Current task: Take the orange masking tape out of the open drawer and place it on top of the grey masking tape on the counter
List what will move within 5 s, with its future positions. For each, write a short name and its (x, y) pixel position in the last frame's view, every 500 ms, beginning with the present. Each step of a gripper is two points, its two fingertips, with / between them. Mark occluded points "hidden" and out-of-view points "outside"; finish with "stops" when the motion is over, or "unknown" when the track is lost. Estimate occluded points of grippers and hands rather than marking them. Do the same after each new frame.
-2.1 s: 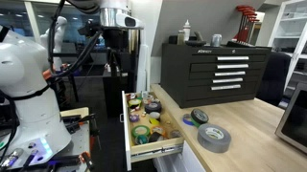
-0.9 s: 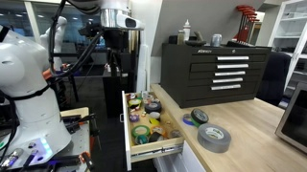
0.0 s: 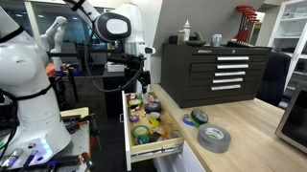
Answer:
gripper: (145, 92)/(132, 89) (147, 99)/(135, 95) (147, 99)/(135, 95) (146, 110)/(135, 104) (148, 112)/(138, 106) (148, 112)/(138, 107) (147, 121)/(136, 115) (149, 125)/(139, 119) (152, 126)/(142, 120) (155, 127)/(145, 121) (156, 129)/(146, 123)

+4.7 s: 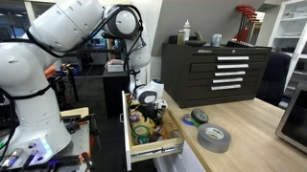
orange masking tape roll: (158, 131) (158, 131) (158, 131) (157, 131) (155, 127) (154, 121) (155, 113) (159, 106) (171, 103) (184, 108) (197, 115)
gripper: (155, 128)/(146, 122) (155, 130)/(146, 124) (154, 130)/(148, 126) (153, 129)/(151, 128) (151, 126)/(149, 124) (149, 118)/(147, 117) (149, 111)/(147, 110) (154, 103)/(152, 102) (166, 102)/(164, 101) (178, 106)/(176, 106) (191, 113)/(189, 112)

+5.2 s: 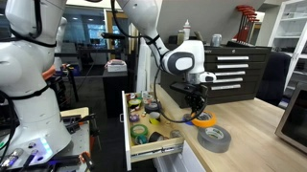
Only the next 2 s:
orange masking tape roll: (203, 119) (212, 128) (212, 131) stops
gripper: (197, 116)/(195, 115) (205, 125)/(203, 123) (209, 126)/(202, 121) (203, 114)/(191, 107) (180, 103)/(170, 96)

